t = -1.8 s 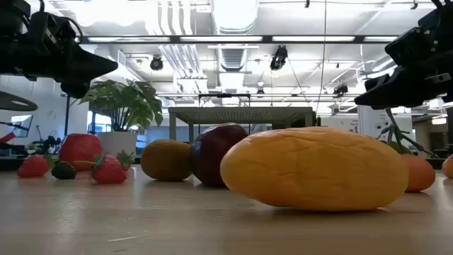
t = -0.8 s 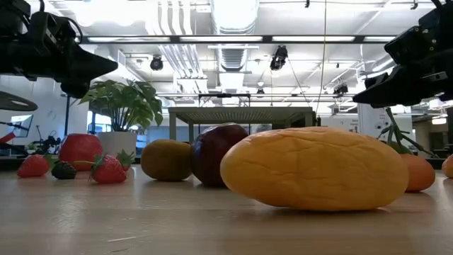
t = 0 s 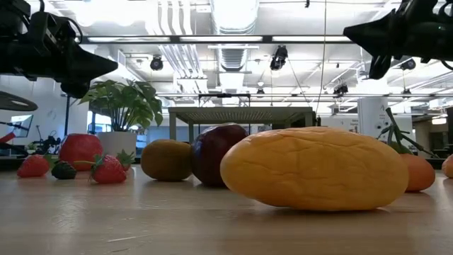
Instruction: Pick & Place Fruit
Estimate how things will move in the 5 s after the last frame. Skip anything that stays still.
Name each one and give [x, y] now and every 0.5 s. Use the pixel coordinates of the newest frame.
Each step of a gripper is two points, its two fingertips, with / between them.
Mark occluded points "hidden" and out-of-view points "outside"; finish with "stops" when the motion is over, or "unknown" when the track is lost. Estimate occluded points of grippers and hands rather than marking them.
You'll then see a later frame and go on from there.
robot's left gripper: [119, 78]/[119, 78] [119, 78]/[119, 78] [119, 59]/[119, 59] [114, 13]/[111, 8] [131, 10]/outside [94, 26]/[89, 18] [45, 26]/[37, 18] [32, 55]/[23, 48] [6, 71]/outside outside outside
robot's right gripper: [343, 34]/[343, 34] [341, 45]/[341, 45] [340, 48]/[340, 48] [335, 60]/[335, 60] [333, 80]/[333, 80] [335, 90]/[335, 90] stops

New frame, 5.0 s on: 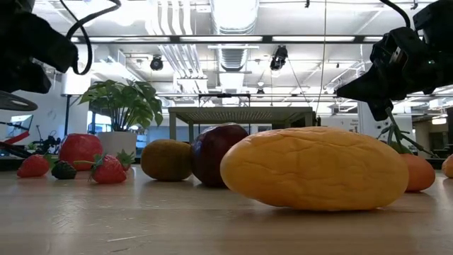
red bowl with black rim: [6, 108] [9, 113] [30, 82] [131, 33] [222, 22] [242, 49] [238, 82] [240, 90] stops
robot's left gripper: outside outside outside [129, 27]/[129, 26] [197, 27]/[197, 26] [217, 54]/[218, 54] [208, 79]/[209, 78] [208, 89]/[209, 88] [204, 91]/[211, 85] [193, 56]/[200, 47] [179, 19]/[183, 11]
robot's right gripper: [337, 93]/[337, 93] [337, 93]/[337, 93] [337, 93]/[337, 93] [336, 89]/[336, 89] [336, 89]/[336, 89] [337, 94]/[337, 94] [337, 95]/[337, 95] [337, 95]/[337, 95] [337, 95]/[337, 95] [338, 95]/[338, 95] [336, 80]/[336, 81]

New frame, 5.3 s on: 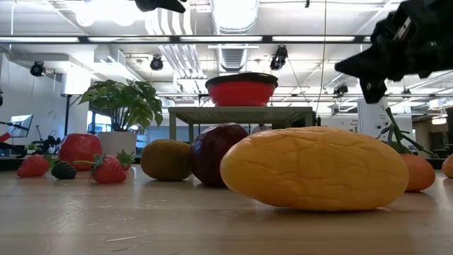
small orange fruit: [451, 166] [451, 166] [451, 166] [451, 166] [451, 166] [451, 166] [451, 166] [450, 166] [413, 130] [315, 71] hidden
robot's left gripper: [182, 11]/[184, 2] [177, 5]/outside [165, 8]/outside outside [160, 0]/outside [161, 4]/outside stops
robot's right gripper: [335, 66]/[335, 66] [334, 78]/[334, 78] [402, 96]/[402, 96] outside outside outside outside outside [419, 119]/[419, 119] [313, 58]/[313, 58] [263, 43]/[263, 43]

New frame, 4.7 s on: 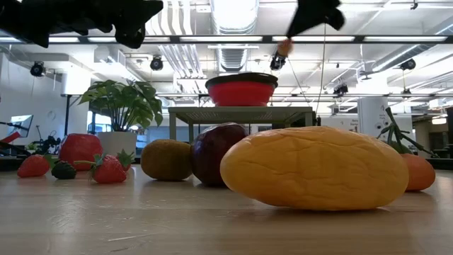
robot's right gripper: [285, 36]/[285, 36] [258, 60]/[258, 60] [242, 79]/[242, 79] [243, 89]/[243, 89] [249, 92]/[249, 92] [248, 92]/[249, 92] [240, 82]/[248, 84] [233, 64]/[242, 68] [246, 52]/[251, 54] [267, 37]/[270, 38] [283, 18]/[284, 20]

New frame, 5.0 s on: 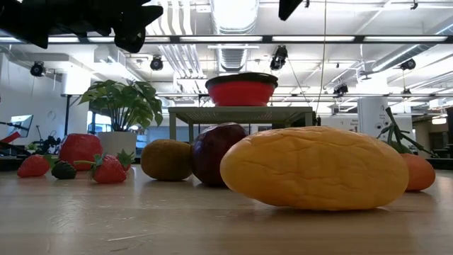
robot's left gripper: [161, 11]/outside [160, 12]/[150, 0] [160, 13]/[150, 1] [160, 14]/[150, 3] [160, 17]/[150, 6] [160, 17]/[150, 6] [160, 18]/[149, 7] [159, 20]/[149, 9] stops
robot's right gripper: [283, 18]/[284, 20] [309, 35]/[310, 37] [312, 64]/[312, 66] [305, 101]/[304, 103] [291, 110]/[287, 112] [296, 138]/[292, 138] [298, 167]/[293, 164] [295, 166]/[291, 162] [296, 164]/[296, 164] [277, 139]/[277, 139] [232, 80]/[232, 80]

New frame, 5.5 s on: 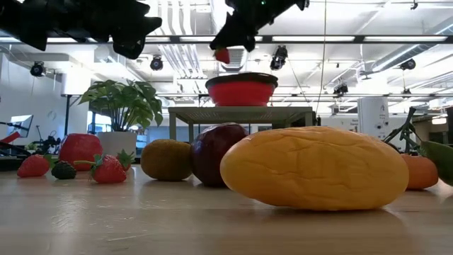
red strawberry: [222, 55] [237, 69] hidden hidden hidden hidden hidden hidden hidden hidden hidden
robot's right gripper: [212, 47]/[212, 47] [229, 64]/[229, 64] [236, 76]/[237, 76] [244, 89]/[244, 89] [245, 91]/[245, 91] [245, 91]/[246, 91] [242, 82]/[247, 85] [237, 56]/[241, 59] [248, 41]/[250, 43] [263, 53]/[265, 56] [287, 54]/[287, 56]

